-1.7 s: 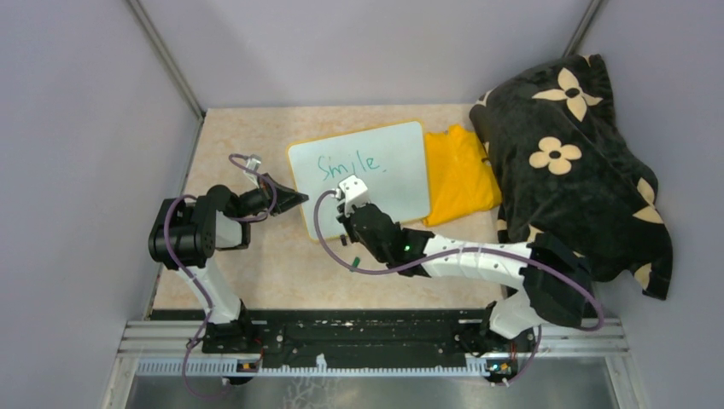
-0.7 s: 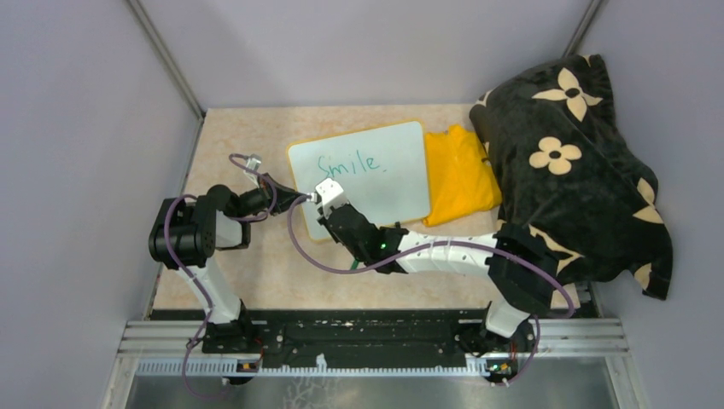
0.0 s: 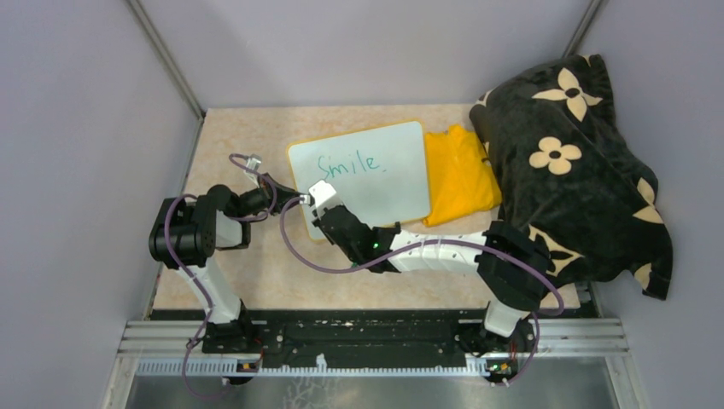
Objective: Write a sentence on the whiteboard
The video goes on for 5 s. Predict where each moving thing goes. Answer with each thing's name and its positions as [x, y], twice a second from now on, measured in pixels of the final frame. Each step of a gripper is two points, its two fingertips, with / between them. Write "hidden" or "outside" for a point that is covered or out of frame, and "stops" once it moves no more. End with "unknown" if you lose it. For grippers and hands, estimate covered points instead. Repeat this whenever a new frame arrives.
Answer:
marker pen: [316, 217] [319, 220] [322, 223] [320, 224] [320, 223] [336, 209] [338, 203] [335, 206] [334, 209] [334, 213] [335, 215]
robot's right gripper: [326, 217]/[329, 215] [328, 221]/[330, 219] [335, 226]/[337, 224] [333, 229]/[335, 227] [329, 229]/[331, 227] [340, 209]/[343, 207] [339, 202]/[341, 201] [338, 204]/[341, 202] [336, 207]/[339, 206] [338, 216]/[340, 214] [338, 216]/[340, 214]

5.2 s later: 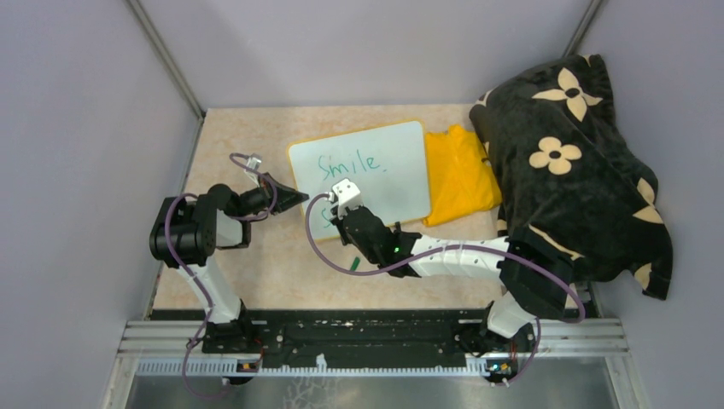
marker pen: [335, 215] [329, 212] [329, 212] [330, 214] [336, 217] [344, 218] [336, 215] [333, 213] [335, 211] [344, 210] [350, 209]
robot's right gripper: [338, 216]/[340, 214] [333, 212]/[335, 210] [335, 213]/[338, 212] [337, 217]/[339, 215] [343, 228]/[345, 227] [347, 223]/[349, 222] [335, 218]/[337, 216] [335, 219]/[337, 217] [338, 218]/[340, 217] [348, 217]/[351, 216] [352, 214]/[355, 213]

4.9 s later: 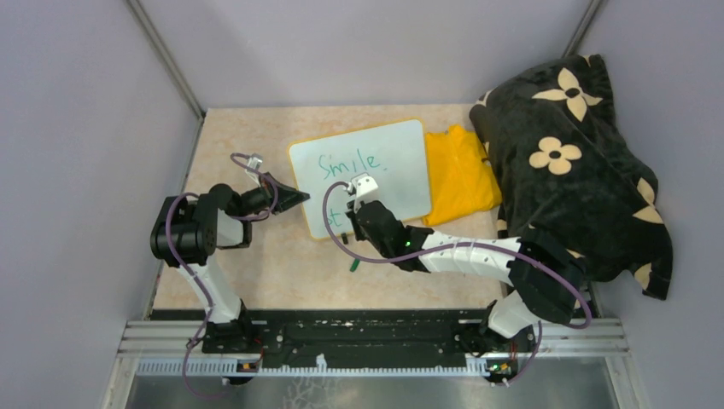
marker pen: [351, 209] [347, 206] [347, 209] [350, 212] [350, 207] [350, 203] [352, 204] [356, 207] [358, 205] [361, 204] [364, 202]

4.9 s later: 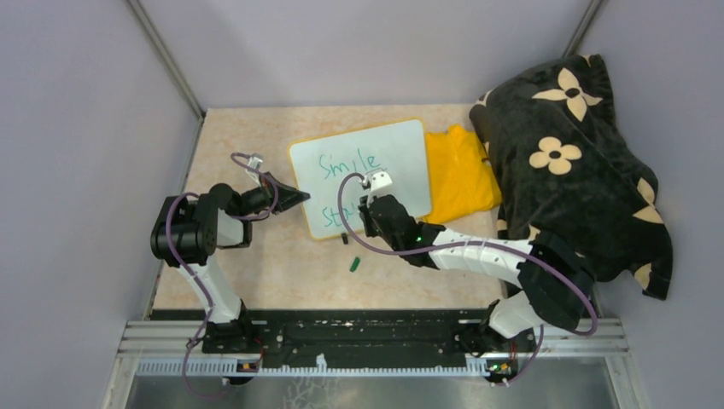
marker pen: [363, 203] [366, 198] [369, 194] [369, 199] [368, 209] [372, 206] [387, 191] [384, 189] [382, 188] [382, 191] [383, 198]
robot's right gripper: [363, 212]/[365, 211] [367, 208]/[370, 207] [367, 203]/[369, 202] [368, 211]/[370, 210] [366, 221]/[369, 220] [364, 226]/[366, 225] [383, 197]/[386, 196] [379, 197]/[382, 196] [377, 196]/[380, 195] [378, 200]/[381, 199] [380, 209]/[382, 208]

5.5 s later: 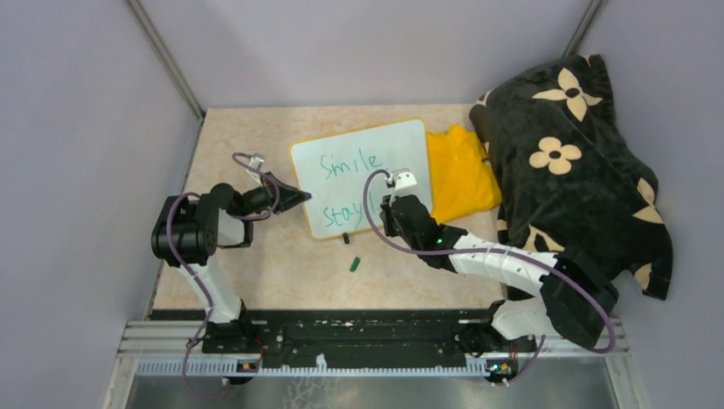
marker pen: [386, 202] [387, 194] [387, 192] [386, 193] [382, 193] [390, 192] [394, 192] stops

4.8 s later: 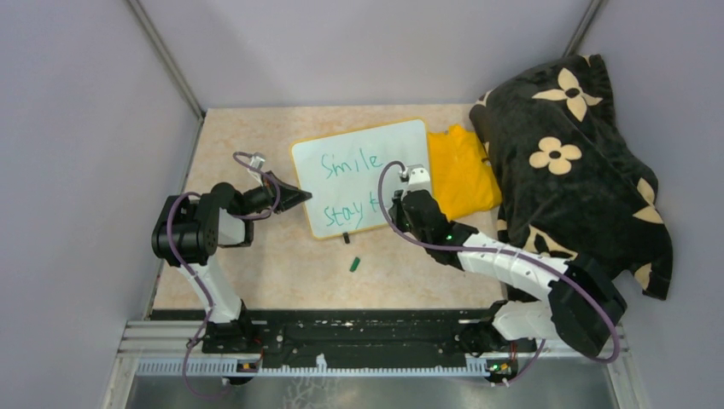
marker pen: [397, 197] [398, 189] [399, 191] [400, 193] [400, 195] [400, 190] [403, 187] [406, 189] [408, 191] [412, 188] [416, 178]
robot's right gripper: [392, 210]/[394, 210] [391, 201]/[394, 200] [393, 201]/[396, 201] [395, 209]/[398, 209] [395, 209]/[398, 208] [394, 203]/[397, 202] [396, 200]/[398, 199] [398, 198]/[400, 198] [402, 205]/[404, 205] [406, 203]/[408, 203] [407, 185]/[410, 185]

